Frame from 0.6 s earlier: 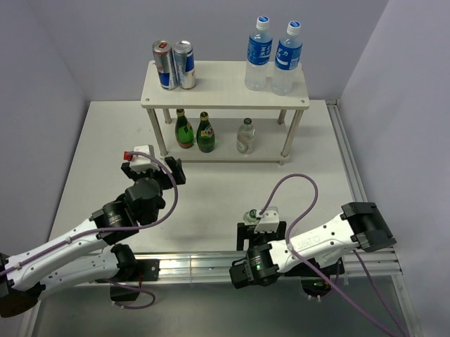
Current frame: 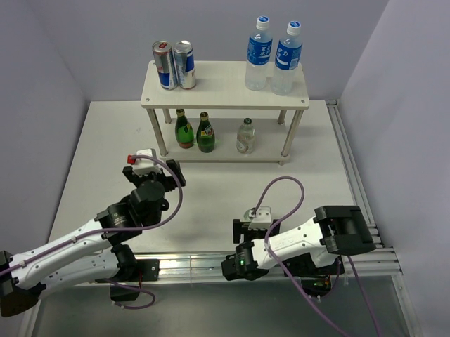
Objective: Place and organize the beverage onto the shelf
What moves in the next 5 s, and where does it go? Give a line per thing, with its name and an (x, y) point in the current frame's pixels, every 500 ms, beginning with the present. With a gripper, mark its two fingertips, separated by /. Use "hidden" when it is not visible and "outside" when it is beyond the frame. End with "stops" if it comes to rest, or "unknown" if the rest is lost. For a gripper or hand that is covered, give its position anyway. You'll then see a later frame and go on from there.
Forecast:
clear glass bottle with green cap: (250, 220) (250, 217) (253, 206) (264, 173) (262, 154) (262, 143) (262, 137) (263, 134) (264, 135) (265, 138) (265, 138)
robot's right gripper: (242, 223)/(268, 223) (244, 216)/(263, 218) (239, 208)/(258, 212) (256, 174)/(275, 178) (257, 159)/(275, 162) (257, 148)/(275, 152) (257, 138)/(274, 144) (256, 134)/(273, 140) (255, 134)/(276, 141) (256, 139)/(277, 146) (252, 141)/(274, 147)

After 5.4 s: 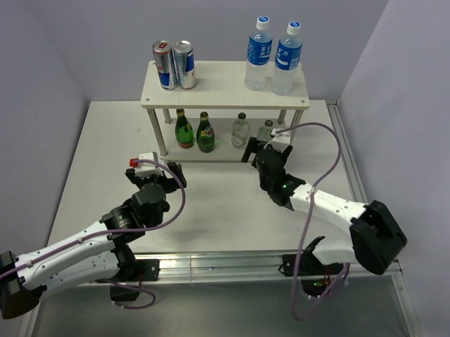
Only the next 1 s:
robot's left gripper: (152, 168)/(179, 164) (158, 167)/(185, 165) (127, 146)/(156, 141)
robot's right gripper: (248, 146)/(272, 151) (249, 177)/(276, 176) (284, 169)/(311, 171)

